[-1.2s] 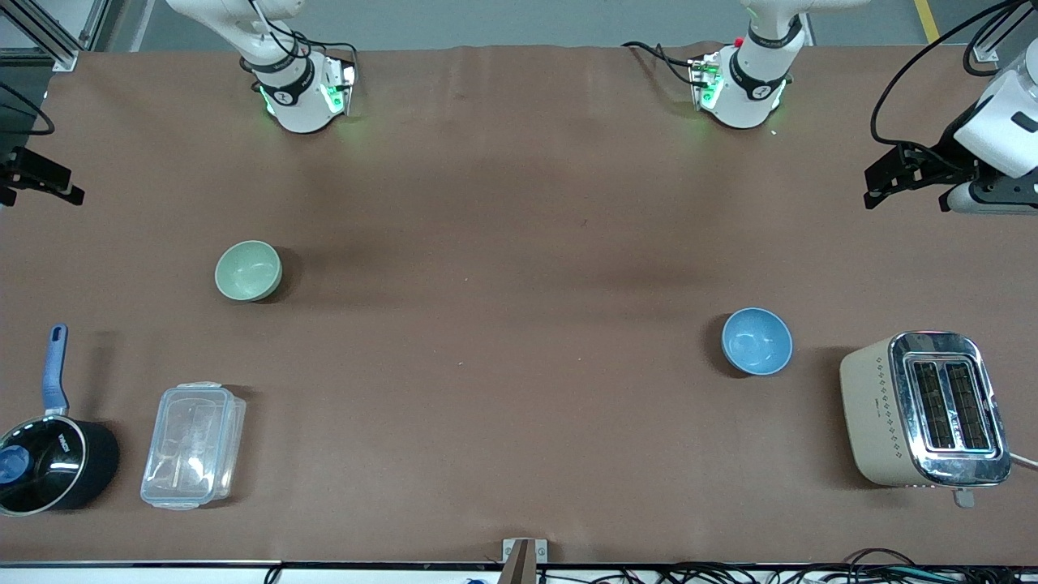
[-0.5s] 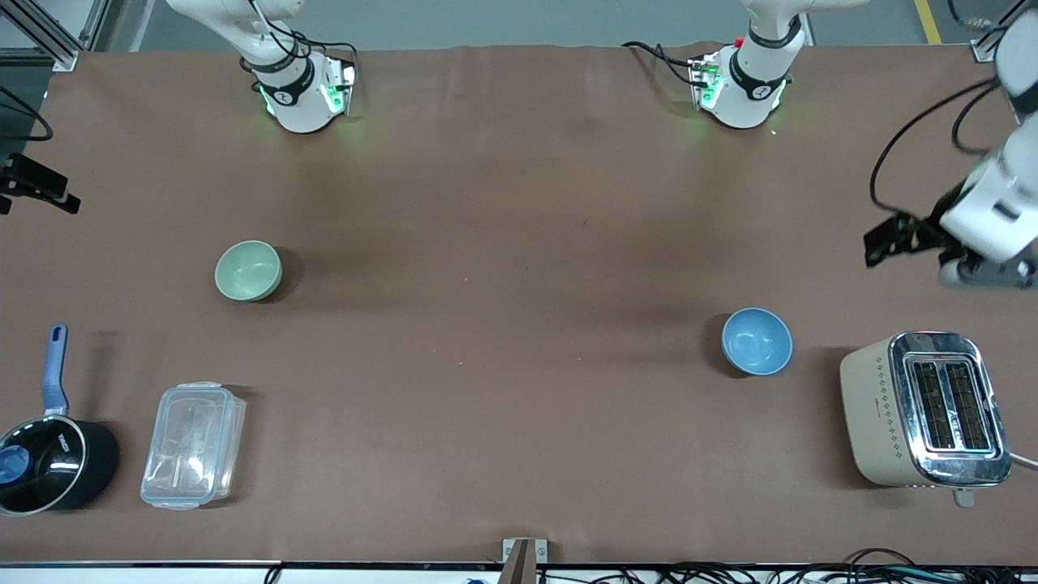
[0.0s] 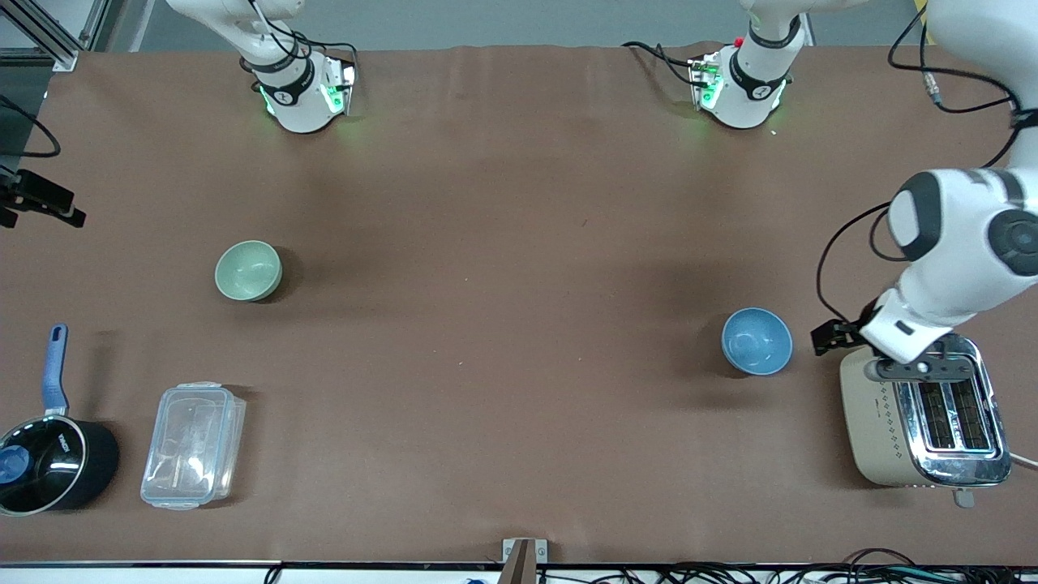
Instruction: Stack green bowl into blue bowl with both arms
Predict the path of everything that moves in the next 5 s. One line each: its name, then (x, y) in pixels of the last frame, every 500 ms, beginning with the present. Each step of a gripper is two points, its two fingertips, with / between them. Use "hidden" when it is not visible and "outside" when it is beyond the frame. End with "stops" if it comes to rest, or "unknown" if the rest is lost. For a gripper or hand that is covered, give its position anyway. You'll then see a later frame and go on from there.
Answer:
blue bowl: (757, 341) (757, 341) (757, 341) (740, 341) (648, 325) (513, 281) (478, 280) stops
green bowl: (248, 271) (248, 271) (248, 271) (248, 271) (248, 271) (248, 271) (247, 271) (245, 274) (248, 278) (252, 282) (327, 277)
robot's left gripper: (819, 351)/(872, 351) (781, 353)/(823, 353) (777, 346)/(799, 346) (783, 346)/(785, 346) (676, 328)/(678, 328) (533, 273)/(535, 273) (503, 278)/(506, 278) (509, 313)/(542, 309) (676, 316)/(737, 308) (786, 287)/(854, 282) (867, 237)/(938, 237)
robot's right gripper: (19, 222)/(82, 221) (73, 264)/(127, 263) (122, 276)/(169, 273) (155, 287)/(198, 283) (181, 285)/(221, 282) (196, 279)/(230, 275) (213, 278)/(227, 277) (218, 278)/(224, 277) (215, 283)/(217, 283) (220, 283)/(222, 283) (294, 289)/(296, 289)

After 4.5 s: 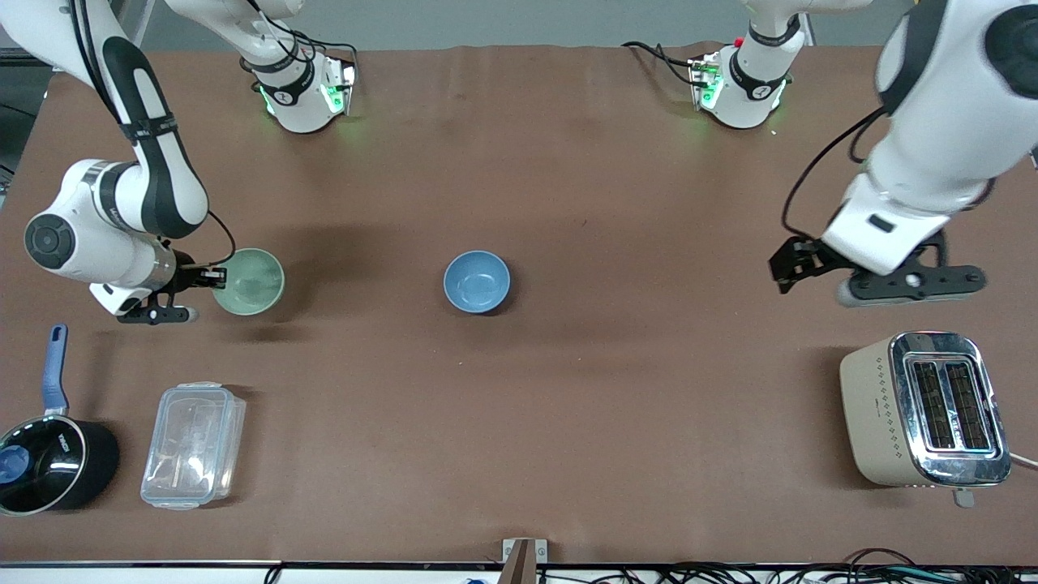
green bowl: (250, 282) (325, 278) (400, 273) (463, 272) (473, 278) stops
robot's left gripper: (783, 288)/(850, 283) (866, 239)/(936, 239) (862, 203)/(930, 205) (859, 195)/(926, 198) (866, 196)/(934, 197) (870, 199)/(938, 201) (872, 200)/(939, 201) (872, 199)/(939, 200) (871, 198)/(939, 200) (873, 197)/(942, 199) (878, 195)/(948, 196)
robot's right gripper: (219, 283)/(221, 283) (291, 289)/(293, 289) (403, 262)/(405, 262) (431, 274)/(433, 274) (440, 278)/(442, 278) (447, 275)/(449, 275) (441, 276)/(452, 276) (406, 281)/(447, 284) (260, 313)/(302, 317) (112, 288)/(163, 293) (47, 238)/(106, 243)

